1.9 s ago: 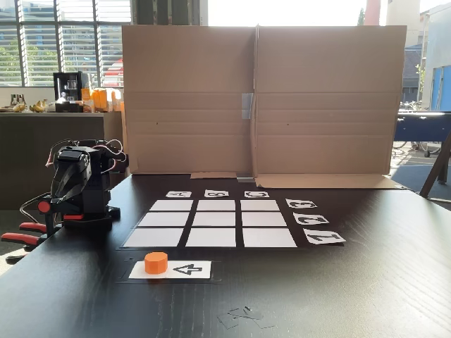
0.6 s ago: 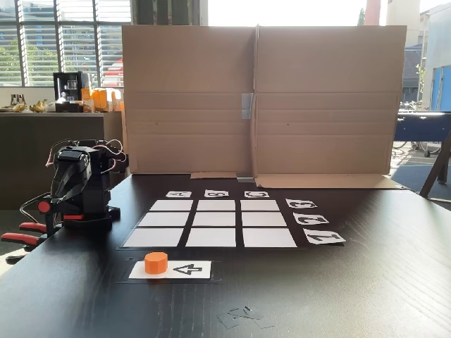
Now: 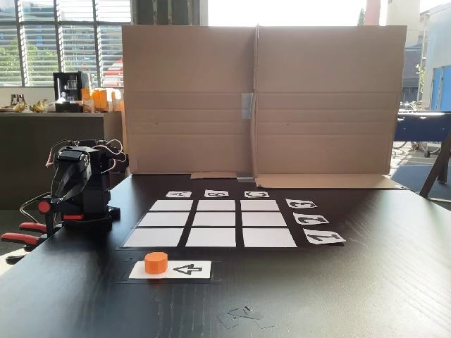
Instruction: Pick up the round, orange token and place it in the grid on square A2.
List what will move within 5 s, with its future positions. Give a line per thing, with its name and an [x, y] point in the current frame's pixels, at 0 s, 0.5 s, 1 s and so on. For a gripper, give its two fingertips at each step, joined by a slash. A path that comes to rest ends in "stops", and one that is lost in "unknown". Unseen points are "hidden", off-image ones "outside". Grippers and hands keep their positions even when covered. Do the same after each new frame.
round orange token: [156, 263] [156, 263] [156, 263] [156, 263] [156, 263] [156, 263] [156, 263] [156, 263] [156, 263] [147, 265] [138, 232]
black robot gripper: [54, 204]/[53, 201] [54, 205]/[51, 201] [61, 165]/[58, 163] [83, 186]/[83, 184] [118, 210]/[123, 209] [142, 231]/[152, 234] [151, 246]/[160, 253] [155, 255]/[162, 264] [155, 264]/[159, 275] [148, 268]/[151, 277] [138, 235]/[146, 240]

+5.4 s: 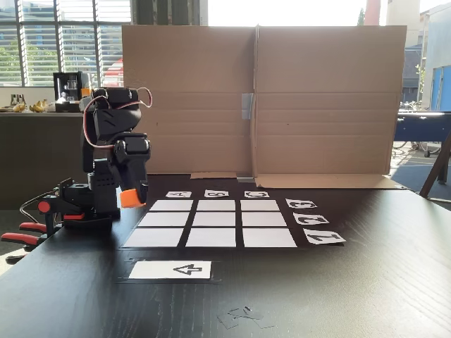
round orange token: [132, 198] [156, 171] [176, 151] [181, 162] [172, 185] [163, 200] [162, 212] stops
black robot gripper: [131, 202]/[143, 203] [151, 179]/[168, 175] [169, 162]/[189, 153] [174, 172]/[190, 163] [164, 192]/[179, 186] [155, 208]/[167, 202] [153, 219]/[165, 213] [154, 222]/[166, 215] [155, 223]/[173, 209] [176, 210]/[198, 191] [192, 173]/[216, 145]

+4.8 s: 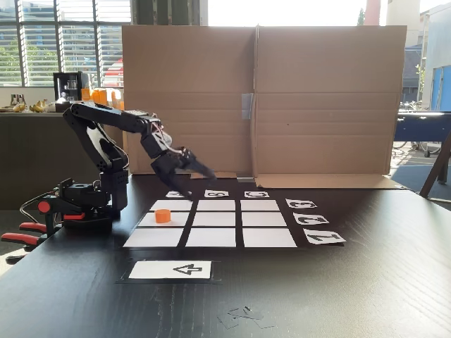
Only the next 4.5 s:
black robot gripper: [192, 200]/[215, 178] [192, 132]/[216, 96] [91, 44]/[97, 18] [36, 126]/[37, 112] [42, 153]/[42, 142] [48, 179]/[47, 172] [54, 206]/[51, 202] stops

